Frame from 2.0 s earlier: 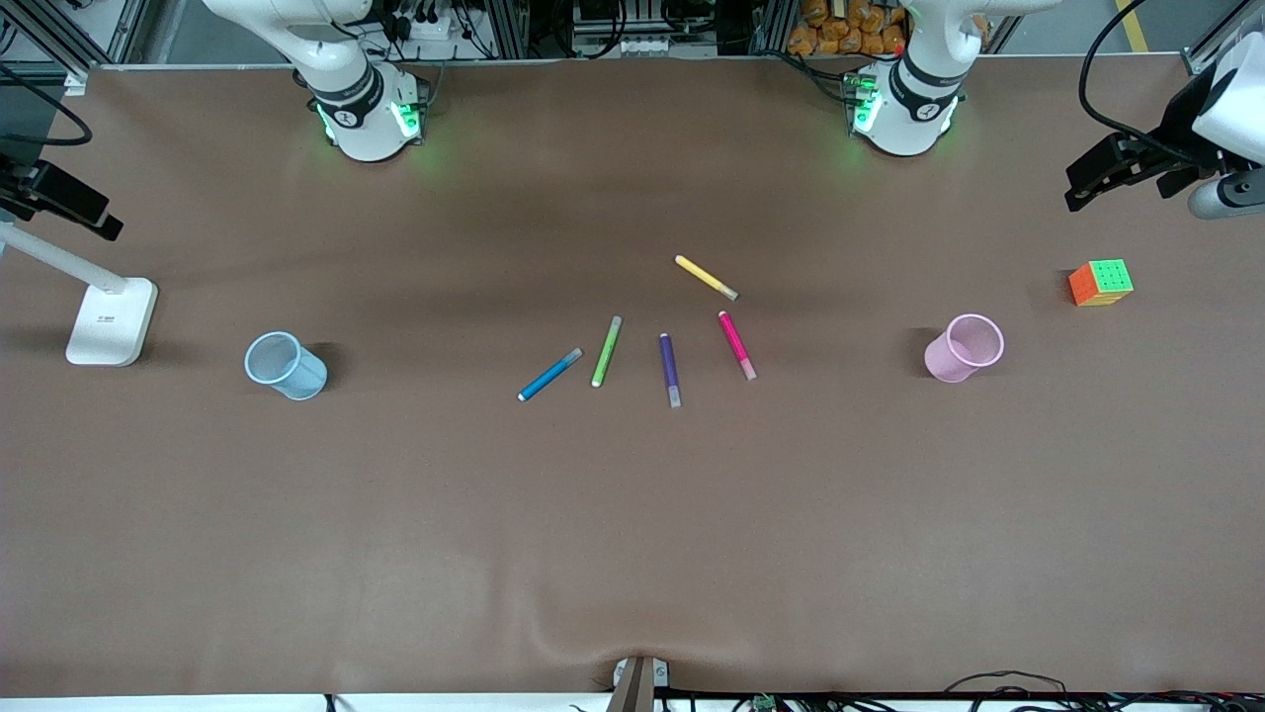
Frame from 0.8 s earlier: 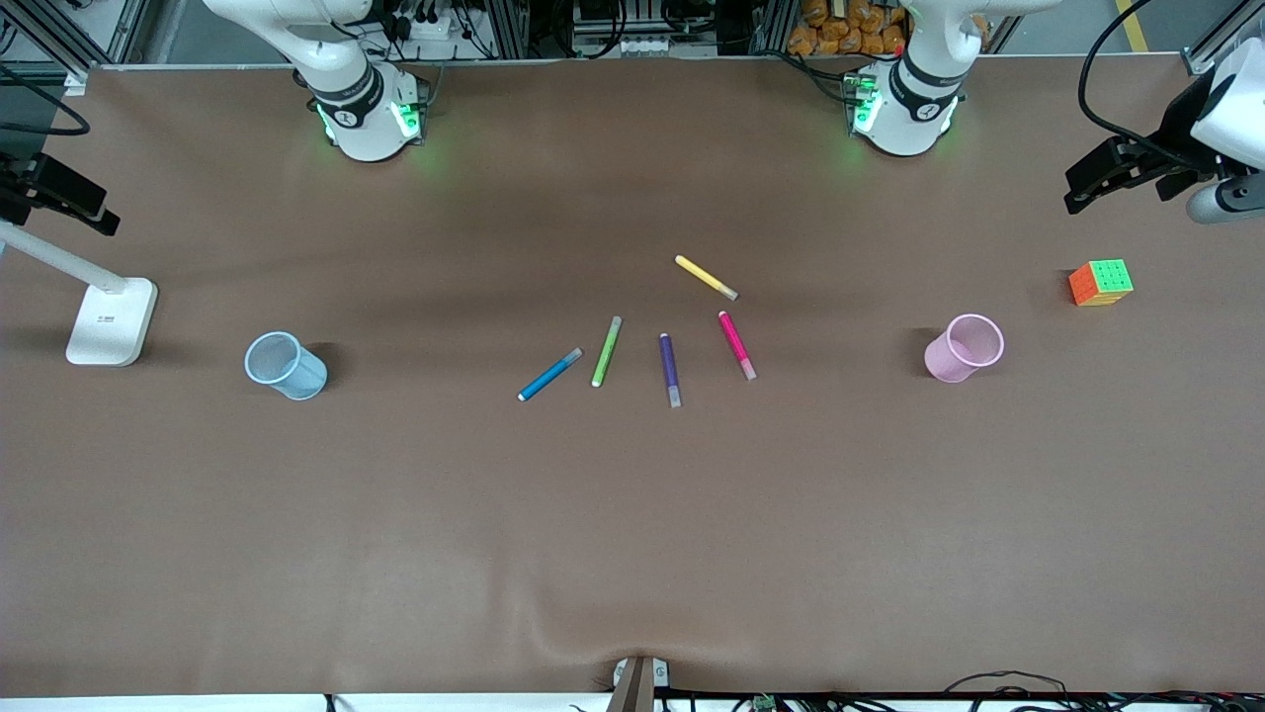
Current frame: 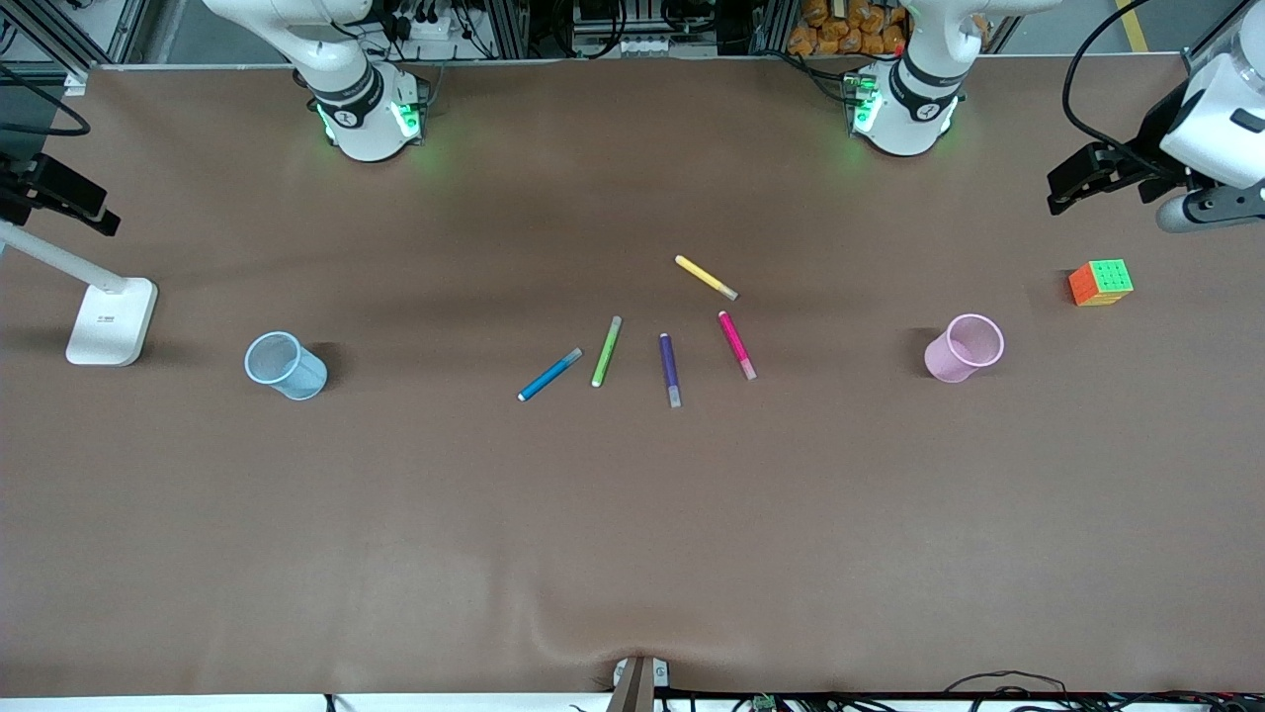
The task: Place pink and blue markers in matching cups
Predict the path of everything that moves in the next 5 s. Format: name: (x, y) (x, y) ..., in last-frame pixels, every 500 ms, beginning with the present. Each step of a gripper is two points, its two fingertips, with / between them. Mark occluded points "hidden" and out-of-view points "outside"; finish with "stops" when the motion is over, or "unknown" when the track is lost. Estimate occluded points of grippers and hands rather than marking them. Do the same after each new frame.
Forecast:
robot's left gripper: (1059, 212)/(1143, 199) (1033, 209)/(1117, 198) (998, 213)/(1079, 201) (968, 227)/(1045, 215) (957, 230)/(1032, 219) (947, 249)/(1018, 239) (957, 260)/(1028, 247) (977, 272)/(1048, 259) (983, 295)/(1051, 283) (946, 307)/(1007, 296) (834, 314)/(887, 293)
robot's right gripper: (30, 219)/(113, 228) (33, 221)/(116, 230) (34, 223)/(117, 232) (35, 224)/(117, 233) (36, 229)/(117, 238) (39, 229)/(120, 238) (52, 233)/(132, 240) (55, 250)/(132, 261) (124, 287)/(194, 296) (148, 286)/(217, 298) (252, 329)/(310, 353)

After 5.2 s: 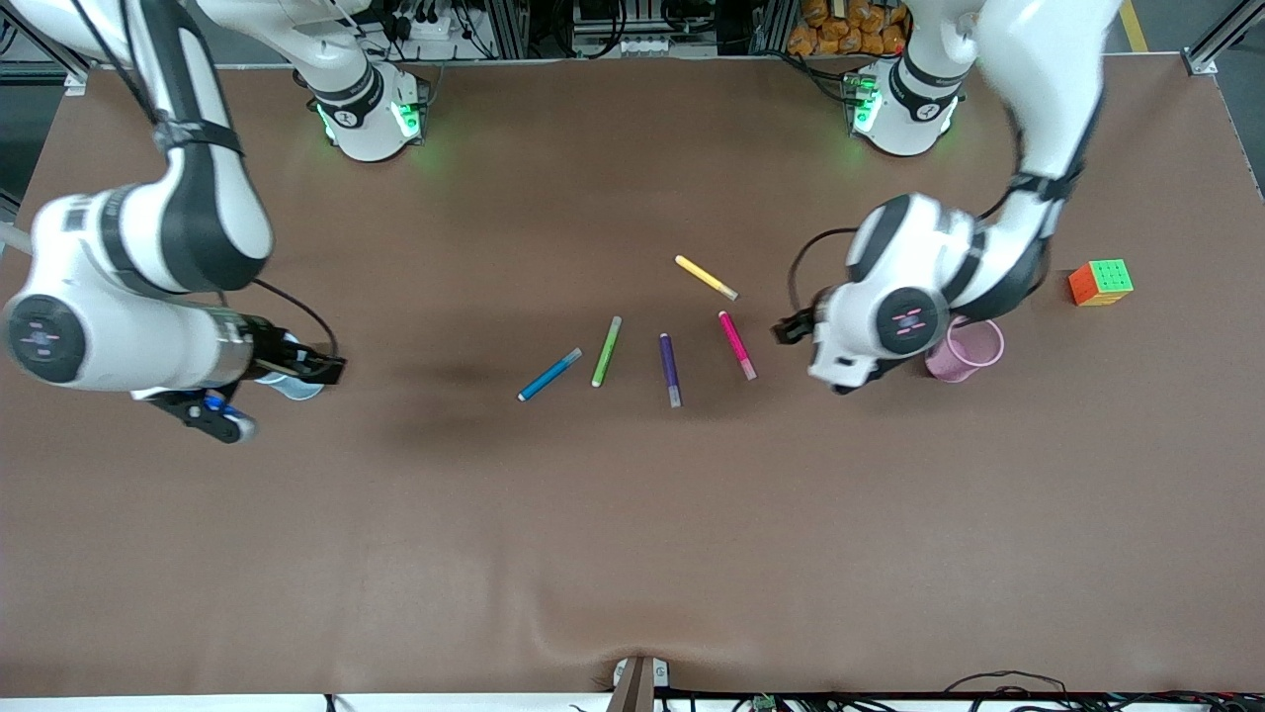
pink marker: (737, 344) (737, 344) (737, 344) (734, 346) (781, 349) (841, 351) (916, 343) (958, 324) (990, 320) (1020, 316) (1034, 316)
blue marker: (550, 374) (550, 374) (550, 374) (550, 374) (550, 375) (549, 376) (541, 373) (494, 367) (431, 358) (367, 350) (299, 342)
robot's left gripper: (784, 325)/(833, 297) (736, 360)/(778, 330) (731, 366)/(759, 347) (739, 363)/(751, 355) (765, 384)/(772, 379) (854, 375)/(864, 370) (932, 373)/(942, 368) (981, 352)/(992, 347) (1011, 342)/(1022, 336) (1041, 345)/(1053, 339) (1052, 344)/(1064, 338)
robot's right gripper: (289, 336)/(344, 364) (390, 323)/(434, 363) (486, 334)/(516, 379) (525, 349)/(547, 394) (550, 350)/(570, 391) (565, 358)/(574, 377) (560, 356)/(565, 363) (509, 347)/(514, 355) (458, 340)/(465, 348) (377, 330)/(386, 337) (308, 321)/(317, 327)

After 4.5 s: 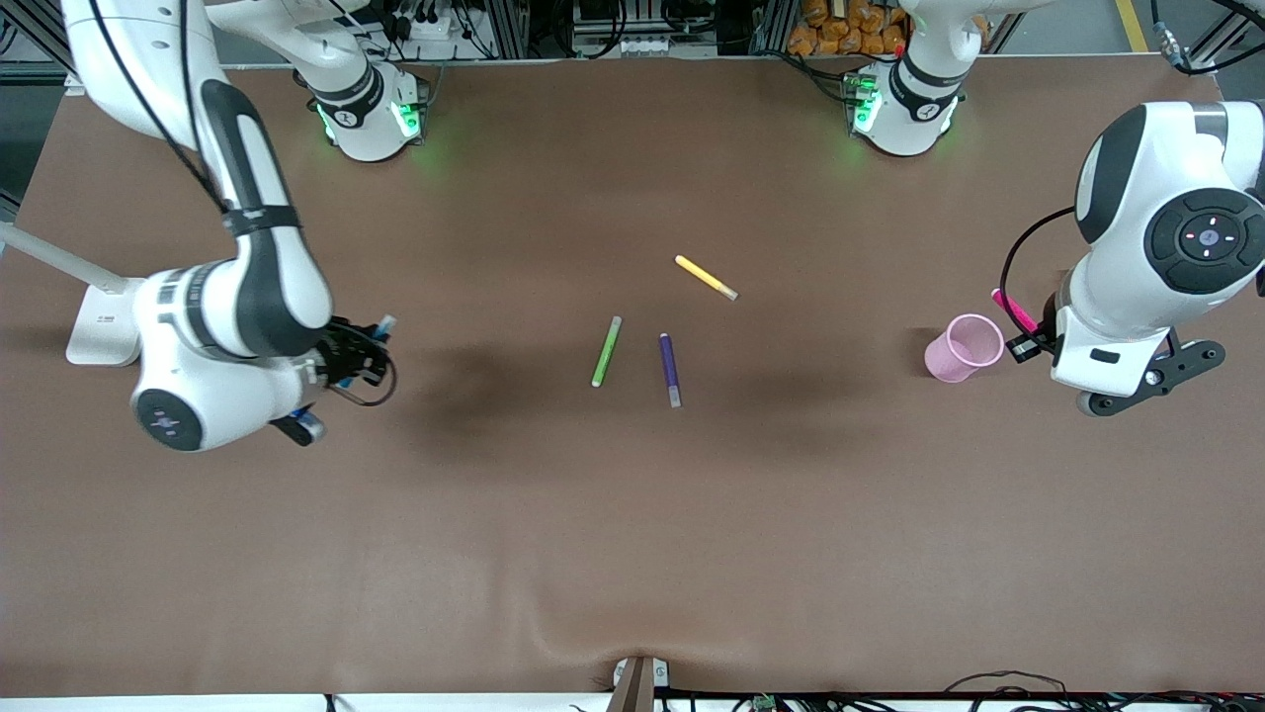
pink marker: (1020, 316) (1034, 316) (1045, 315) (1061, 313) hidden hidden (1093, 309) hidden hidden hidden hidden
blue marker: (368, 350) (300, 342) (283, 329) (279, 332) (280, 343) (281, 354) stops
robot's left gripper: (1041, 345)/(1053, 339) (1051, 344)/(1064, 338) (1065, 344)/(1078, 338) (1078, 344)/(1092, 339) (1110, 344)/(1124, 340) (1142, 341)/(1157, 336) (1132, 340)/(1145, 334) (1097, 338)/(1108, 330) (1056, 338)/(1064, 329) (1035, 340)/(1041, 330) (1010, 345)/(1014, 335)
robot's right gripper: (378, 330)/(387, 337) (308, 322)/(317, 327) (287, 309)/(295, 314) (282, 311)/(290, 316) (285, 320)/(292, 325) (274, 328)/(293, 343) (257, 338)/(296, 366) (301, 403)/(342, 422) (292, 440)/(335, 454) (217, 394)/(271, 402) (118, 305)/(188, 310)

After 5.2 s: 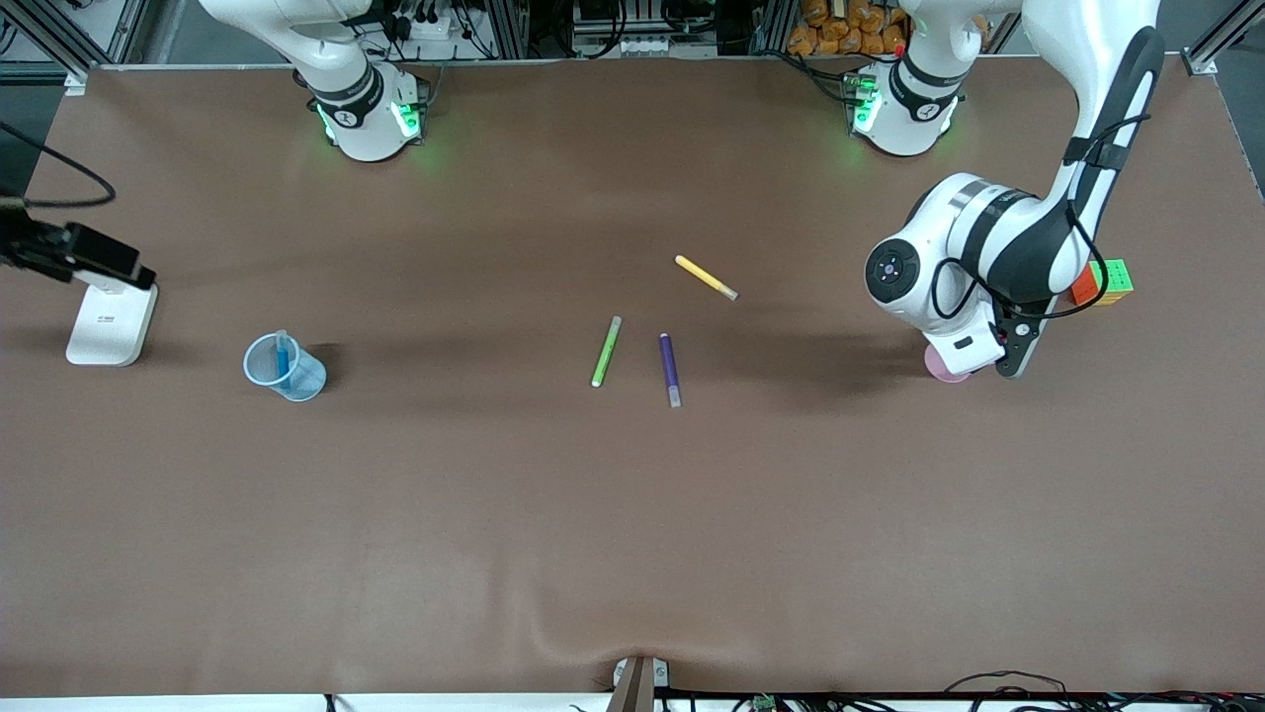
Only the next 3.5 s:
robot's left gripper: (1007, 345)/(1012, 335) (1001, 361)/(1021, 319) (998, 362)/(1037, 310) (982, 343)/(1038, 300) (972, 304)/(1042, 277) (1054, 228)/(1146, 216) (1121, 222)/(1219, 214) (1138, 209)/(1231, 200)
robot's right gripper: (77, 276)/(151, 283) (67, 239)/(148, 244) (65, 225)/(147, 227) (46, 224)/(131, 226) (31, 223)/(116, 227) (23, 222)/(108, 227) stops

